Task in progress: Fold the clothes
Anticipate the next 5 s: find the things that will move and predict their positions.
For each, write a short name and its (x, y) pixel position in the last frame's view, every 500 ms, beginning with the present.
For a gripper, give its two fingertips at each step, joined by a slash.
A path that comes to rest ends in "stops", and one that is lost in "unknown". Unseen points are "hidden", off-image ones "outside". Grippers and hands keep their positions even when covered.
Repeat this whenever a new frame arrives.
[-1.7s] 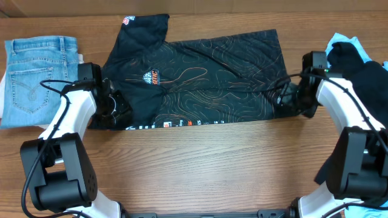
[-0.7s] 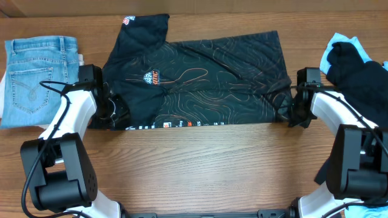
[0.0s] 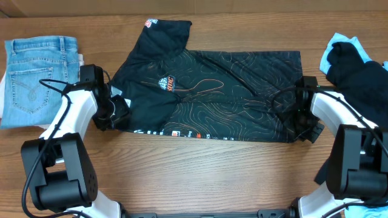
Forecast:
robot's left gripper: (114, 123)/(128, 114) (114, 116)/(123, 111) (112, 130)/(118, 127) (99, 154)/(106, 150) (108, 143)/(109, 142) (112, 121)/(112, 121) (113, 110)/(113, 110) (105, 111)/(110, 107) (101, 125)/(107, 121) (97, 135)/(108, 127) (103, 132)/(104, 132)

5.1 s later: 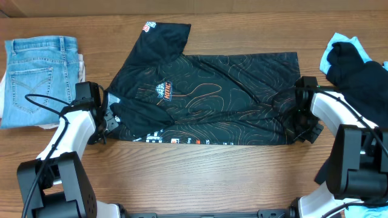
black patterned jersey: (199, 94) (196, 97) (194, 101) (192, 105) (192, 105) (193, 105) (193, 105) (193, 105) (193, 105) (194, 106) (197, 108)
robot's left gripper: (104, 133)/(104, 133) (97, 150)/(97, 150) (90, 154)/(90, 154) (87, 151)/(88, 150) (92, 146)/(94, 144) stops
robot's right gripper: (297, 141)/(298, 141) (297, 142)/(298, 142) (296, 145)/(297, 146) (296, 145)/(300, 147) (294, 115)/(306, 122) (287, 130)/(299, 135) (290, 137)/(302, 142) (289, 139)/(303, 144) (293, 144)/(297, 145) (303, 156)/(304, 157) (308, 160)/(308, 160)

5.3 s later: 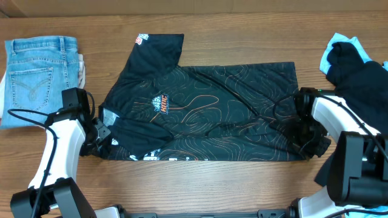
robot's left gripper: (96, 145)/(98, 144) (92, 115)/(110, 105) (108, 62)/(129, 55) (122, 60)/(140, 53) (128, 58)/(141, 53) (142, 58)/(142, 58) (139, 65)/(139, 65) stops
robot's right gripper: (306, 160)/(309, 161) (299, 121)/(316, 130) (285, 104)/(306, 112) (283, 104)/(304, 112) (283, 103)/(304, 111) (283, 98)/(304, 105) (279, 76)/(302, 82) (283, 60)/(304, 64) (285, 65)/(304, 70) (284, 65)/(298, 69) (291, 69)/(292, 70)

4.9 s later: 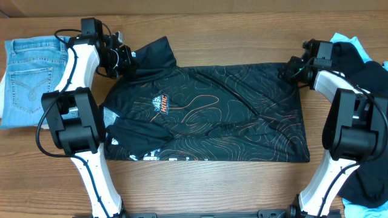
black patterned jersey: (199, 110) (200, 117) (202, 123) (202, 129) (202, 133) stops
robot's left gripper: (137, 66)/(137, 66) (136, 64)/(136, 64) (131, 85)/(131, 85) (123, 102)/(124, 102) (123, 121)/(123, 121) (119, 136)/(120, 136) (114, 142)/(119, 140) (118, 135)/(123, 133) (123, 130)/(128, 128) stops
robot's right gripper: (290, 68)/(292, 69) (297, 70)/(298, 71) (301, 97)/(301, 97) (305, 115)/(305, 115) (311, 116)/(311, 116) (300, 138)/(300, 138) (301, 139)/(308, 141) (294, 134)/(313, 141) (290, 128)/(311, 138) (285, 132)/(292, 135) (291, 133)/(292, 133)

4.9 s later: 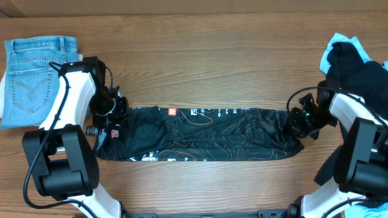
black patterned jersey: (201, 134) (220, 130) (209, 130) (198, 131) (194, 131) stops
robot's left gripper: (125, 128)/(128, 127) (123, 119)/(127, 118) stops
robot's right gripper: (286, 134)/(286, 134) (314, 115)/(314, 116) (266, 117)/(267, 117) (230, 119)/(230, 119) (218, 122)/(224, 121) (221, 124)/(228, 122) (238, 130)/(246, 129) (235, 134)/(242, 133) (227, 138)/(234, 137) (229, 137)/(229, 137) (202, 161)/(209, 156)

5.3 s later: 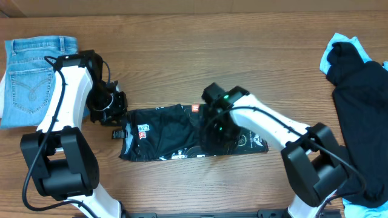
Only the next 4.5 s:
black patterned jersey: (194, 131) (194, 131) (194, 131) (197, 131) (149, 125) (145, 124) (151, 126) (157, 128) (162, 130) (166, 131)
robot's left gripper: (121, 126)/(130, 123) (119, 136)/(137, 131) (125, 139)/(140, 136) (140, 141)/(140, 141) (91, 115)/(91, 114) (115, 110)/(115, 110) (153, 114)/(153, 114) (159, 114)/(160, 114) (176, 119)/(185, 120) (158, 105)/(168, 106)
robot's right gripper: (220, 147)/(227, 143) (248, 116)/(259, 114) (252, 115)/(263, 114) (252, 115)/(263, 114) (261, 112)/(272, 112) (270, 111)/(281, 112) (270, 111)/(282, 112) (270, 111)/(282, 112) (270, 111)/(282, 112) (254, 112)/(266, 113)

